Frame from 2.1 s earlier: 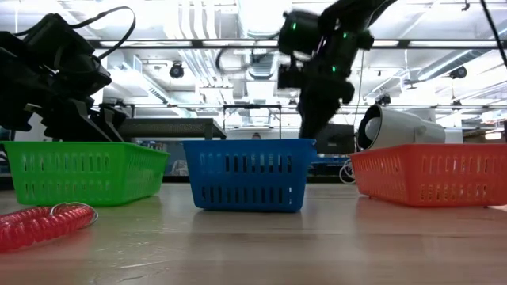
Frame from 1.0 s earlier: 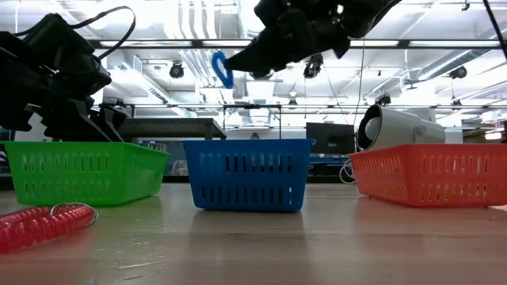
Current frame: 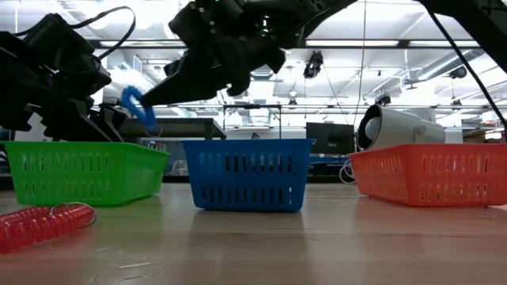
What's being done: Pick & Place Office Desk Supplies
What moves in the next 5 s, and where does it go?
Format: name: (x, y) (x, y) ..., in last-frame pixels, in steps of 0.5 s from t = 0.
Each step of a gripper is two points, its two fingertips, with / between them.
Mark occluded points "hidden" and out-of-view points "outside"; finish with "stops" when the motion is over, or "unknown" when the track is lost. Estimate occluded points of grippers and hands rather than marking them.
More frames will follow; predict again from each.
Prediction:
blue coil keychain: (139, 108) (115, 152) hidden hidden (124, 191) stops
green plastic basket: (86, 173) (86, 173) (99, 169) stops
robot's right gripper: (143, 102)/(142, 102) (124, 145)/(123, 144) (122, 166)/(121, 165) (122, 166)/(120, 164) (122, 166)/(119, 164) (115, 130)/(114, 129) (142, 79)/(140, 79) (198, 76)/(198, 77) (283, 67)/(283, 70) (390, 67)/(384, 73) outside

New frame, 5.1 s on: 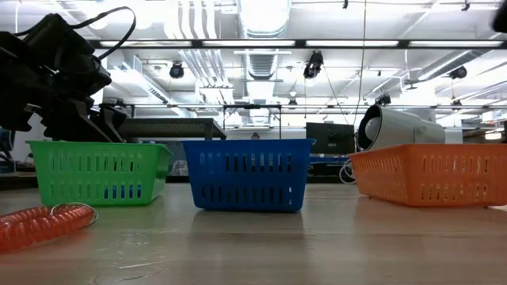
blue coil keychain: hidden hidden hidden hidden hidden hidden hidden hidden (450, 64) (338, 42) (259, 23)
robot's right gripper: outside outside outside outside outside outside outside outside (440, 58)/(436, 60) (337, 35)/(336, 36) (263, 13)/(262, 14)

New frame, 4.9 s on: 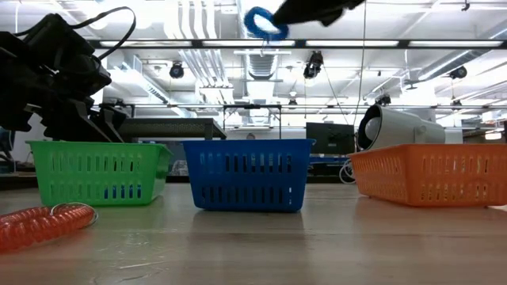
blue coil keychain: (266, 25) (231, 24) (190, 58) (143, 105) (114, 157) (111, 180) (109, 189) stops
robot's right gripper: (273, 22)/(273, 23) (235, 22)/(234, 23) (195, 55)/(194, 55) (138, 88)/(138, 88) (127, 148)/(127, 147) (122, 150)/(123, 149) (125, 158)/(126, 155) (118, 132)/(118, 130) (127, 81)/(130, 78) (137, 53)/(141, 55) (146, 53)/(152, 58)

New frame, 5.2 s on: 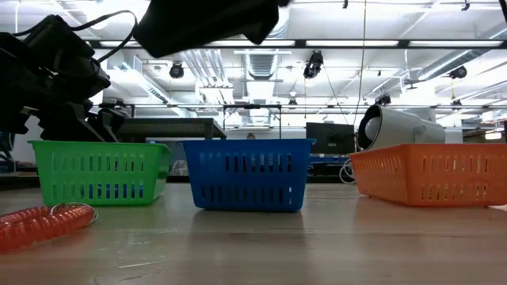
blue coil keychain: (125, 191) (125, 191) (125, 191) (125, 191) (125, 191) (120, 188) (115, 186) (113, 187) (112, 189) stops
blue coil keychain: (109, 190) (109, 190) (109, 190) (109, 190) (109, 190) (103, 189) (98, 187) (97, 188) stops
robot's left gripper: (121, 151)/(109, 150) (121, 151)/(109, 150) (121, 151)/(109, 150) (120, 152)/(108, 151) (120, 152)/(108, 151) (119, 153)/(107, 152) (118, 154)/(106, 153) (119, 154)/(107, 153) (119, 154)/(107, 153) (131, 135)/(119, 135) (115, 118)/(106, 111)
robot's right gripper: (147, 48)/(153, 54) (122, 51)/(130, 56) (137, 68)/(139, 69) (167, 26)/(172, 25) outside (157, 26)/(175, 40) (129, 52)/(151, 61) (192, 38)/(205, 44) outside outside outside

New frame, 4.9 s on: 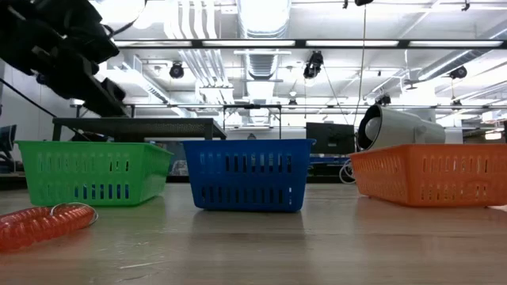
red coil keychain: (38, 226) (38, 226) (38, 226) (38, 226) (38, 226) (38, 226) (38, 226) (38, 226) (39, 226) (41, 225) (52, 222)
robot's left gripper: (125, 112)/(115, 106) (121, 90)/(114, 79) (120, 85)/(118, 69) (120, 86)/(116, 71) (117, 89)/(113, 74) stops
robot's right gripper: outside outside outside outside outside (91, 69)/(131, 96) (57, 153)/(103, 169) (43, 155)/(91, 165) (51, 199)/(100, 207) (49, 218)/(97, 225) (68, 230)/(94, 234)

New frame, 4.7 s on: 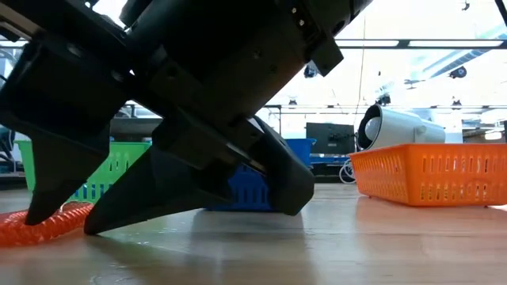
red coil keychain: (42, 224) (55, 216) (81, 215) (113, 226) stops
robot's right gripper: (51, 220)/(94, 227) (76, 239)/(97, 242) (99, 239)/(120, 240) (169, 114)/(185, 118) (152, 96)/(166, 98) (128, 79)/(143, 81) (96, 113)/(112, 111) (80, 145)/(114, 137) (54, 214)/(113, 193) (96, 271)/(143, 240) (83, 261)/(124, 237)

